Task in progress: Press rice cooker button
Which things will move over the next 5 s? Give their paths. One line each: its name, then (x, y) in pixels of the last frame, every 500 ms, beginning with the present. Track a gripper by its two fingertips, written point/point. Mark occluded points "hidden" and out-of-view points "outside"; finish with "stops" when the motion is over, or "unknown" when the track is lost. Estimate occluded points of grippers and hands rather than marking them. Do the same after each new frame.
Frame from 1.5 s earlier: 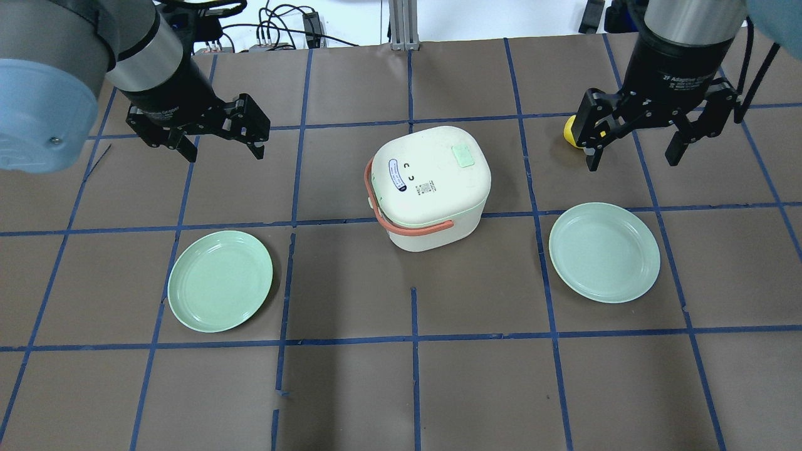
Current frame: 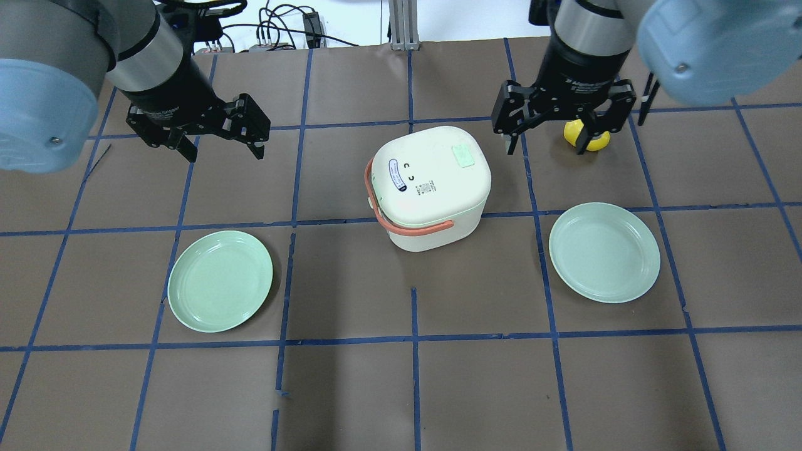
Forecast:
white rice cooker lid: (431, 174) (431, 174) (431, 174) (431, 174) (431, 174) (432, 175) (427, 169) (395, 153) (385, 155) stops
robot's right gripper: (514, 149)/(579, 149) (481, 151)/(508, 151) (480, 143)/(481, 143) (476, 142)/(476, 142) (465, 149)/(465, 149) (461, 151)/(462, 151) (462, 137)/(466, 137) (464, 98)/(508, 98) (493, 102)/(567, 97) (531, 134)/(605, 126) (554, 147)/(626, 138)

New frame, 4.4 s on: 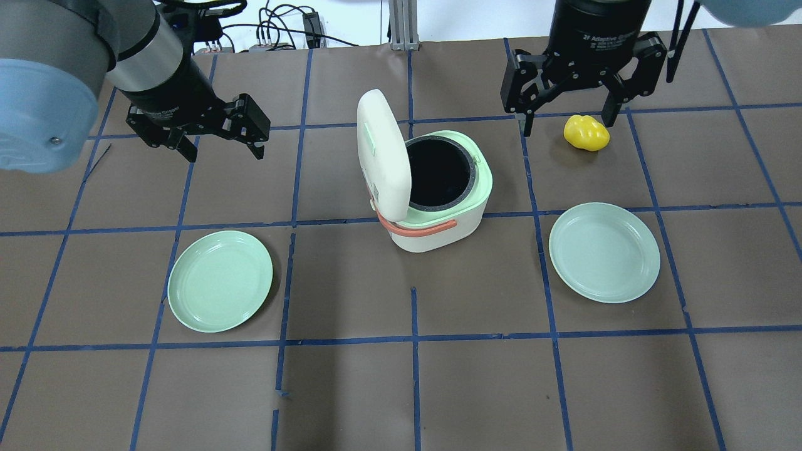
robot's right gripper: (528, 131)/(603, 122) (551, 147)/(623, 139) (566, 146)/(638, 139) (566, 150)/(638, 145) stops

